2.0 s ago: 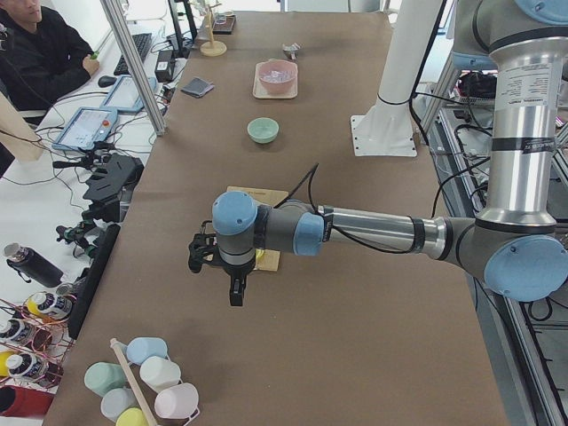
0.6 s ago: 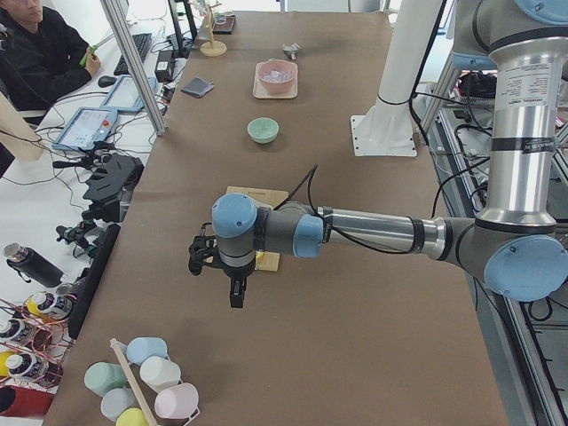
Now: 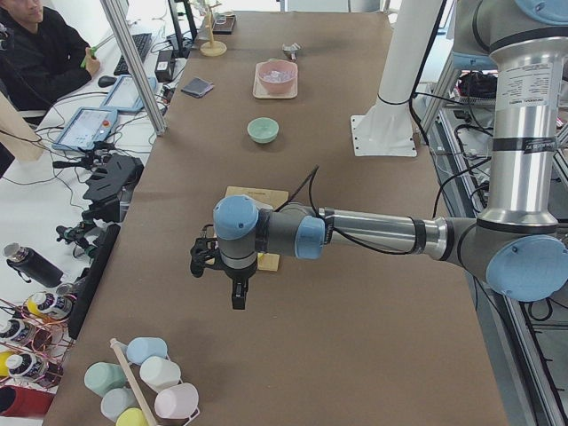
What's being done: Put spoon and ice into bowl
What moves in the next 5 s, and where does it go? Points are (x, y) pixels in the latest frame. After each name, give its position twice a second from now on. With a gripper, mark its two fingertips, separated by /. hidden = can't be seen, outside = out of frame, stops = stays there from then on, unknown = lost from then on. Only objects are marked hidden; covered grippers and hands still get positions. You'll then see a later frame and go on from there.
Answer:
white spoon: hidden hidden hidden hidden hidden (258, 204) (258, 204) (258, 204) (259, 200) (260, 195) (256, 178)
robot's left gripper: (241, 302)/(245, 270) (238, 297)/(242, 266) (221, 235)/(235, 209) (228, 179)/(243, 160) (235, 186)/(250, 171) (235, 197)/(248, 182) (241, 200)/(250, 190) (244, 204)/(253, 194) (249, 205)/(257, 196) (255, 201)/(257, 198) (251, 177)/(253, 174)
robot's right gripper: (280, 4)/outside (280, 4)/outside (277, 4)/outside (272, 11)/(270, 4) (271, 13)/(268, 7) (271, 14)/(269, 8) (271, 14)/(268, 8) stops

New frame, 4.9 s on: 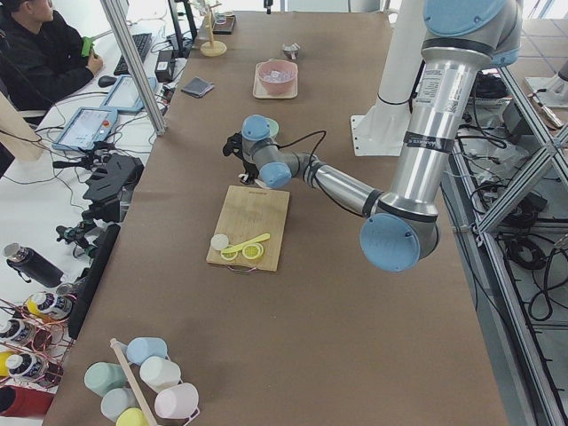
white spoon: (257, 182) (252, 155) (253, 146) (255, 139) (258, 133) (259, 131) (259, 131) (259, 130) (260, 128) (261, 122) (261, 117)
robot's left gripper: (252, 182)/(254, 180) (247, 154)/(249, 151) (250, 143)/(251, 140) (250, 139)/(252, 136) (254, 132)/(255, 130) (255, 131)/(256, 128) (255, 131)/(257, 128) (256, 131)/(257, 128) (256, 131)/(257, 128) (259, 126)/(260, 123) (257, 118)/(259, 115)
robot's right gripper: (270, 16)/(267, 11) (267, 33)/(264, 26) (270, 53)/(267, 45) (273, 68)/(272, 60) (273, 74)/(272, 65) (273, 75)/(273, 66) (276, 78)/(275, 69) (276, 79)/(276, 71) (276, 78)/(276, 75) (273, 74)/(273, 71) (269, 66)/(269, 64)

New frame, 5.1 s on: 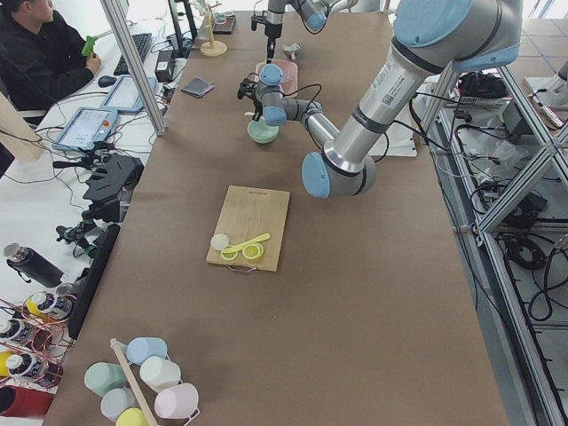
clear ice cube: hidden hidden hidden (262, 68) (252, 78) (252, 98) (252, 117) (254, 120) (259, 130) (261, 135) (261, 135)
robot's left gripper: (257, 118)/(258, 116) (250, 122)/(252, 119) (247, 126)/(248, 124) (246, 123)/(249, 117) (223, 142)/(232, 123) (212, 173)/(225, 153) (211, 178)/(224, 157) (210, 178)/(222, 158) (200, 188)/(211, 166) (184, 206)/(194, 181) (187, 226)/(195, 198)
robot's right gripper: (268, 66)/(268, 63) (266, 64)/(266, 62) (265, 66)/(265, 64) (262, 68)/(262, 66) (249, 80)/(249, 78) (242, 104)/(243, 102) (250, 118)/(251, 115) (252, 120)/(255, 113) (253, 86)/(257, 78) (264, 46)/(265, 36) (265, 29)/(266, 20)

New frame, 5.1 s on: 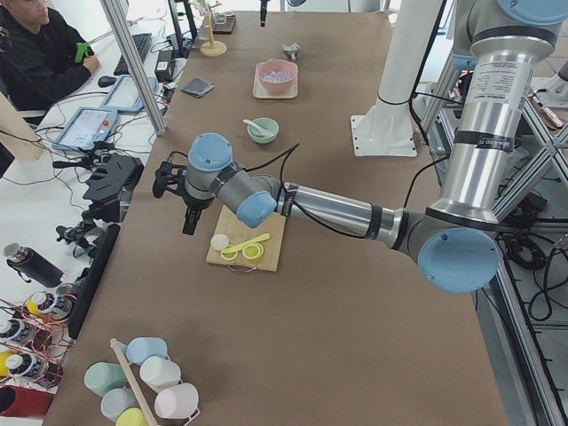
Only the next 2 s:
robot's left gripper: (189, 229)/(197, 201) (201, 257)/(210, 228) (223, 292)/(233, 261) (254, 315)/(259, 283) (255, 315)/(258, 282)
robot's right gripper: (264, 28)/(266, 19) (268, 20)/(268, 12) (270, 13)/(271, 7) (274, 13)/(276, 8) (276, 14)/(277, 9)

